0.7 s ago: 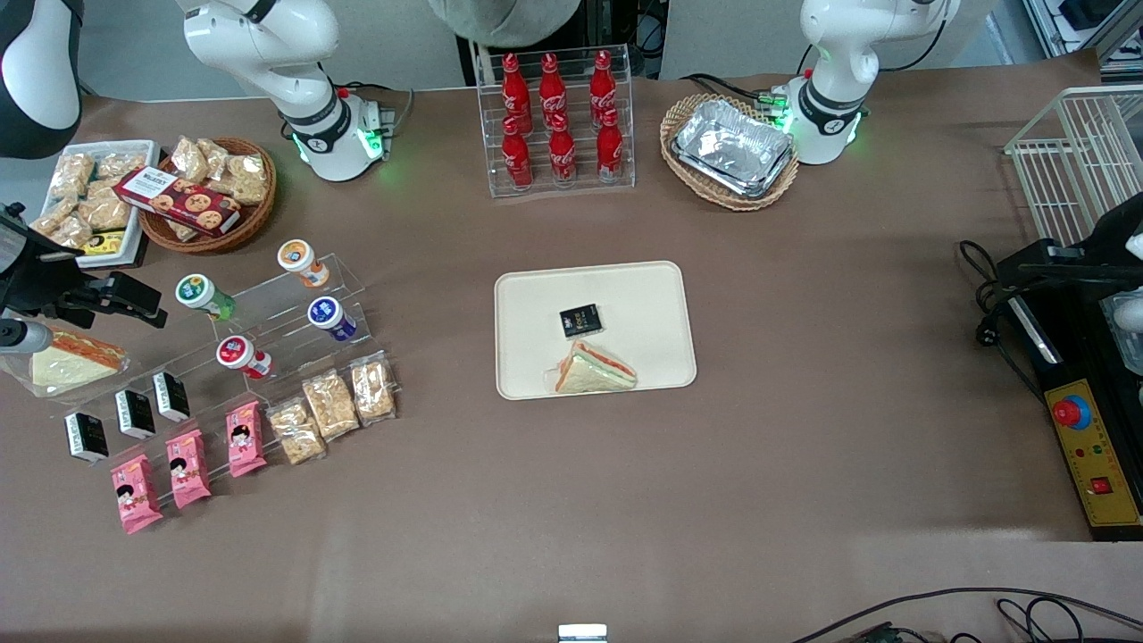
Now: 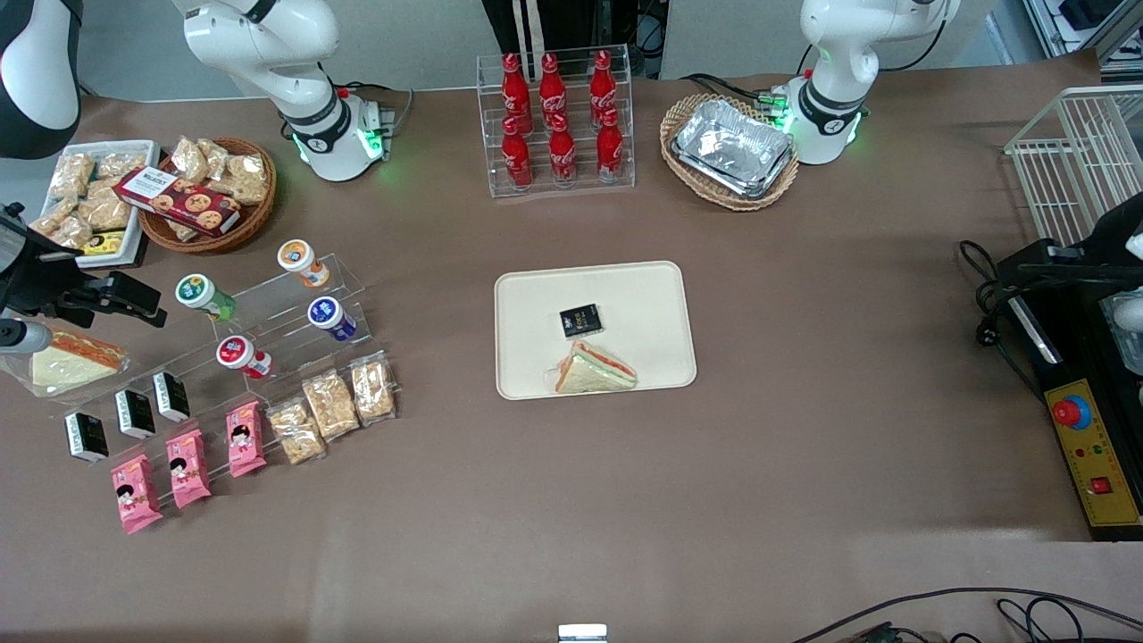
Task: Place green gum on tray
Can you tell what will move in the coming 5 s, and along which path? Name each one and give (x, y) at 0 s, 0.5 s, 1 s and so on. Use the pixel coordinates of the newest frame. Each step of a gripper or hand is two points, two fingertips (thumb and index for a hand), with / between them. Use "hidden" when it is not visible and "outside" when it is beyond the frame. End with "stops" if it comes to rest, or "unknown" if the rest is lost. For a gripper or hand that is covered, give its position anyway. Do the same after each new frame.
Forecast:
green gum bottle: (205, 296) (205, 296) (205, 296) (205, 296) (205, 296) (205, 296) (205, 296) (205, 296) (203, 296) (159, 252) (221, 214)
human hand on the right: outside outside (609, 16)/(604, 29) outside (587, 8)/(581, 21) (581, 7)/(580, 20) (570, 12)/(575, 27) outside outside outside outside
gripper: (98, 321)/(163, 320) (98, 289)/(162, 285) (100, 235)/(160, 228) (115, 241)/(172, 236) (137, 265)/(192, 261) (170, 293)/(221, 289) (177, 297)/(225, 293) (186, 298)/(221, 296) (186, 298)/(217, 296) (131, 253)/(167, 250) (182, 207)/(221, 205)

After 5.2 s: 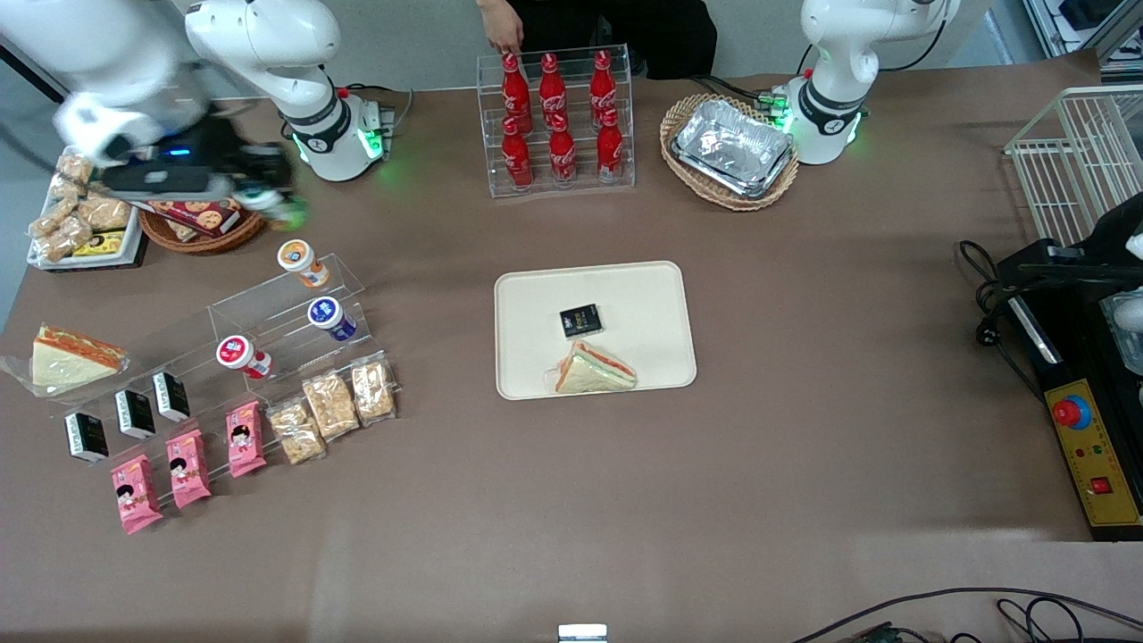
green gum bottle: (271, 204) (376, 244) (480, 285) hidden hidden (520, 291) stops
human hand on the left: (520, 41)/(514, 55) (528, 42)/(523, 57) (537, 43)/(532, 59) (544, 33)/(537, 49) outside outside outside outside (552, 23)/(547, 38) (523, 22)/(517, 36) (529, 5)/(523, 20)
gripper: (257, 196)/(295, 196) (435, 231)/(468, 235) (480, 279)/(509, 282) (506, 287)/(534, 290) (509, 291)/(537, 293) (503, 289)/(547, 293) (472, 298)/(521, 306) (381, 325)/(440, 330) (262, 333)/(327, 330) (101, 338)/(170, 329) (98, 326)/(169, 317)

